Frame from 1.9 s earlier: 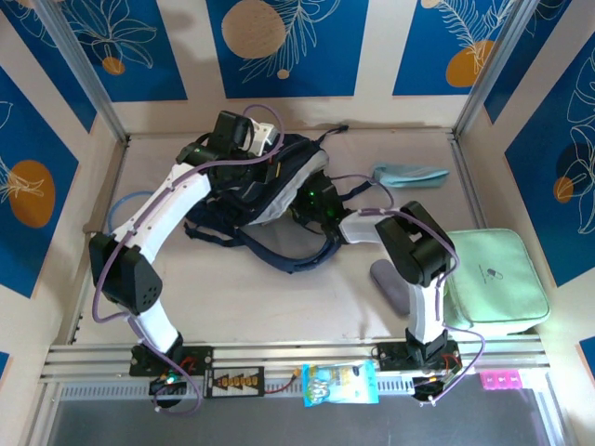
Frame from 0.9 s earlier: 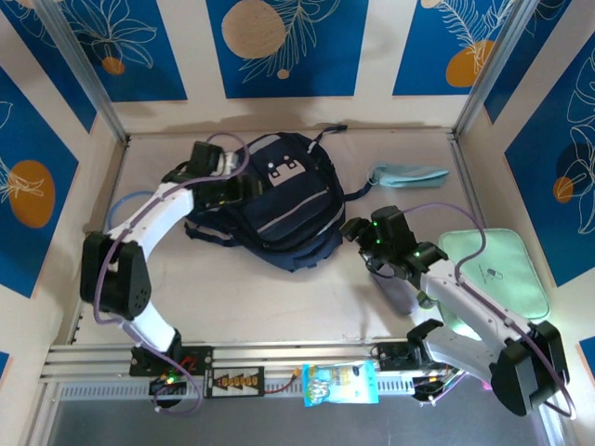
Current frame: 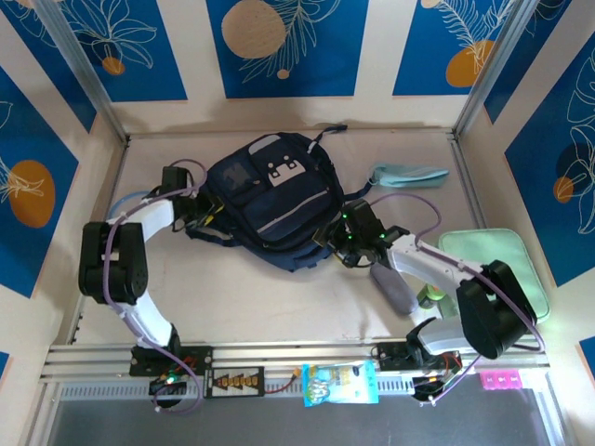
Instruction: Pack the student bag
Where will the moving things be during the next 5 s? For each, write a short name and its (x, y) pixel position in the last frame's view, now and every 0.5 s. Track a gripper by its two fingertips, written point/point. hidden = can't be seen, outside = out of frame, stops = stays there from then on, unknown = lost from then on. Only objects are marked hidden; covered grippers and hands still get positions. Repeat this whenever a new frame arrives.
navy backpack: (275, 200) (275, 198) (264, 188) (267, 186) (273, 187) stops
left gripper: (206, 225)/(224, 205) (209, 221)/(224, 208) (212, 216)/(223, 204) (219, 216)/(230, 205) (228, 217)/(238, 206) (227, 217)/(238, 207) (227, 217)/(237, 207) (228, 218)/(238, 207) (229, 219)/(239, 208) stops
right gripper: (333, 255)/(314, 238) (324, 243)/(314, 235) (329, 211)/(323, 203) (297, 216)/(292, 206) (256, 230)/(251, 216) (240, 219)/(237, 209) (232, 213)/(231, 208) (245, 216)/(244, 212) (273, 225)/(272, 220) (294, 229)/(293, 224) (316, 233)/(315, 229)

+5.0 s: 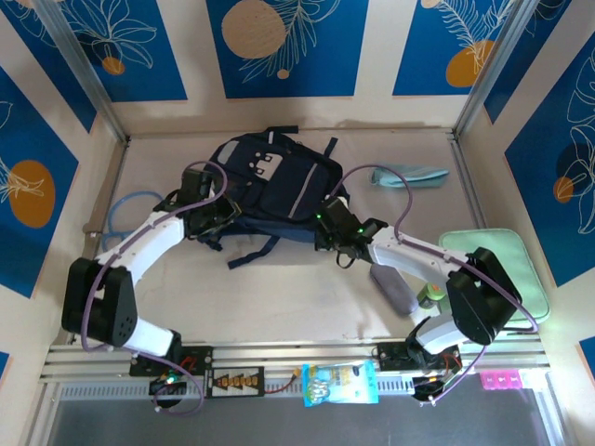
navy backpack: (275, 188) (288, 188) (277, 188) (276, 188) (276, 188) (276, 188) (276, 187) (271, 187) (259, 194) stops
left gripper: (232, 220)/(241, 212) (234, 200)/(242, 192) (226, 204)/(234, 196) (229, 234)/(239, 214) (238, 235)/(246, 220) (243, 234)/(248, 226) (242, 232)/(248, 224) (234, 225)/(241, 217) (210, 224)/(220, 216) (210, 239)/(224, 224) (221, 245)/(234, 230)
right gripper: (316, 233)/(315, 229) (291, 242)/(290, 237) (258, 232)/(256, 228) (255, 233)/(253, 228) (256, 236)/(255, 231) (266, 237)/(265, 232) (296, 231)/(295, 227) (298, 230)/(297, 225) (258, 240)/(257, 234) (245, 240)/(244, 235) (243, 242)/(241, 236)

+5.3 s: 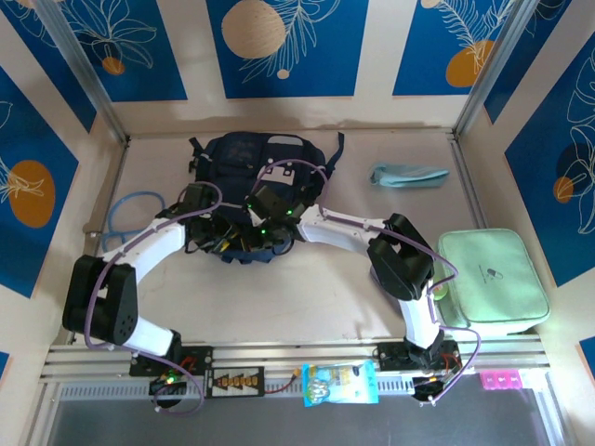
left gripper: (228, 244)/(238, 233) (230, 241)/(236, 234) (228, 239)/(234, 233) (227, 239)/(233, 233) (227, 241)/(233, 234) (226, 242)/(233, 236) (226, 244)/(233, 237) (245, 251)/(250, 246) (254, 240)/(256, 232) (255, 239)/(264, 228) (254, 239)/(263, 230)
right gripper: (243, 243)/(241, 238) (259, 244)/(258, 239) (281, 233)/(280, 228) (297, 218)/(296, 212) (303, 208)/(303, 203) (306, 204)/(306, 198) (308, 200)/(308, 194) (319, 215)/(319, 206) (308, 225)/(309, 214) (324, 235)/(306, 219) (341, 232)/(315, 210)

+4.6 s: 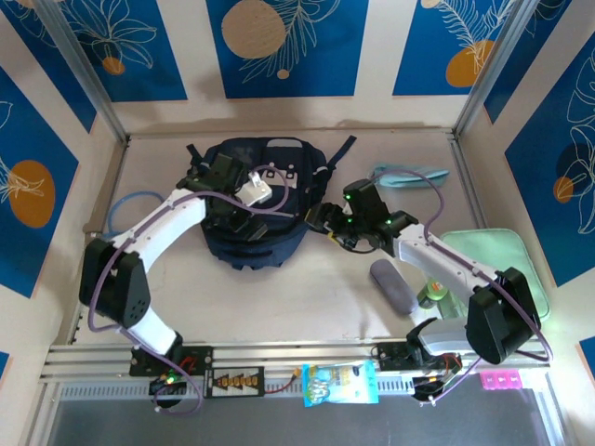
navy backpack: (261, 199) (261, 199) (261, 201) (259, 204) (258, 208) (258, 211) (258, 214) (258, 215) (258, 215) (258, 215) (263, 209)
left gripper: (256, 240)/(266, 229) (254, 238)/(263, 231) (252, 236)/(260, 229) (251, 232)/(258, 226) (250, 229)/(256, 224) (248, 232)/(255, 226) (248, 232)/(255, 227) (248, 232)/(255, 227) (249, 232)/(256, 227) (249, 231)/(256, 226) (254, 227)/(260, 221)
right gripper: (328, 237)/(306, 219) (344, 231)/(317, 208) (343, 218)/(316, 196) (329, 201)/(307, 184) (318, 186)/(299, 174) (313, 184)/(299, 175) (311, 199)/(304, 194) (311, 203)/(309, 198) (311, 206)/(309, 201) (312, 206)/(311, 201) (304, 223)/(302, 217)

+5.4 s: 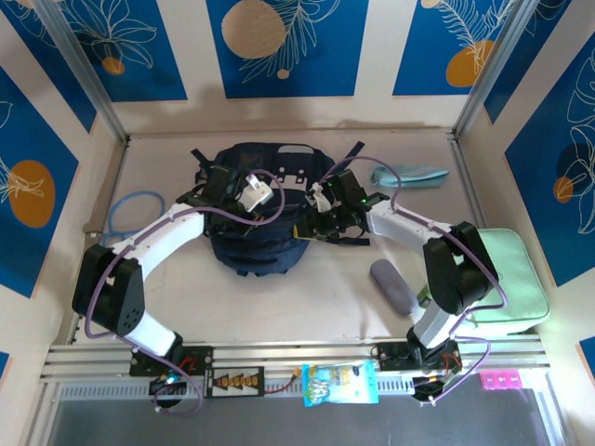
navy backpack: (267, 205) (267, 203) (268, 202) (268, 203) (267, 203) (266, 203) (266, 203) (266, 203) (266, 203) (272, 205) (279, 206)
left gripper: (258, 224)/(264, 217) (260, 222)/(266, 215) (261, 222)/(267, 214) (261, 223)/(268, 215) (265, 228)/(270, 217) (278, 235)/(282, 220) (300, 242)/(305, 225) (297, 237)/(301, 227) (293, 232)/(297, 229) (282, 239)/(285, 235) (285, 246)/(288, 242)
right gripper: (297, 237)/(295, 230) (318, 223)/(309, 211) (320, 216)/(308, 200) (312, 216)/(298, 196) (305, 215)/(292, 199) (300, 214)/(291, 203) (300, 214)/(291, 203) (300, 214)/(291, 203) (300, 214)/(291, 203) (310, 213)/(300, 201) (312, 219)/(303, 204)

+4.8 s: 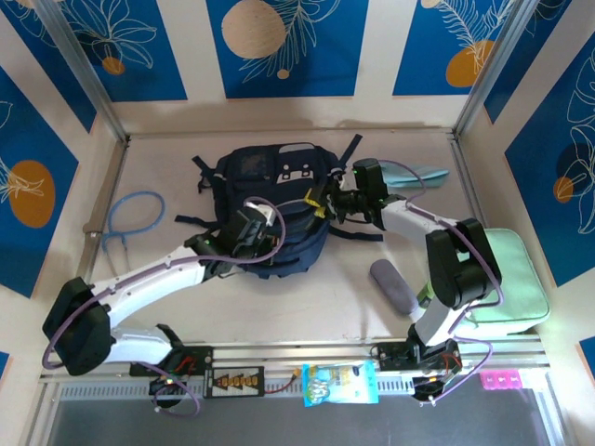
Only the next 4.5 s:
navy backpack: (275, 206) (284, 206) (284, 206) (289, 205) (290, 207) (290, 207) (289, 206) (288, 204) (273, 200) (271, 200)
left gripper: (276, 243)/(278, 239) (295, 249)/(299, 245) (296, 250)/(299, 245) (276, 245)/(279, 241) (254, 241)/(257, 236) (244, 234)/(247, 230) (240, 222)/(242, 217) (235, 210)/(237, 205) (221, 209)/(221, 201) (221, 209)/(218, 192)
right gripper: (315, 213)/(305, 200) (310, 225)/(301, 209) (313, 224)/(307, 210) (320, 217)/(312, 206) (322, 210)/(313, 198) (324, 207)/(316, 195) (322, 209)/(314, 197) (320, 210)/(311, 199) (327, 204)/(317, 192) (390, 191)/(376, 176)

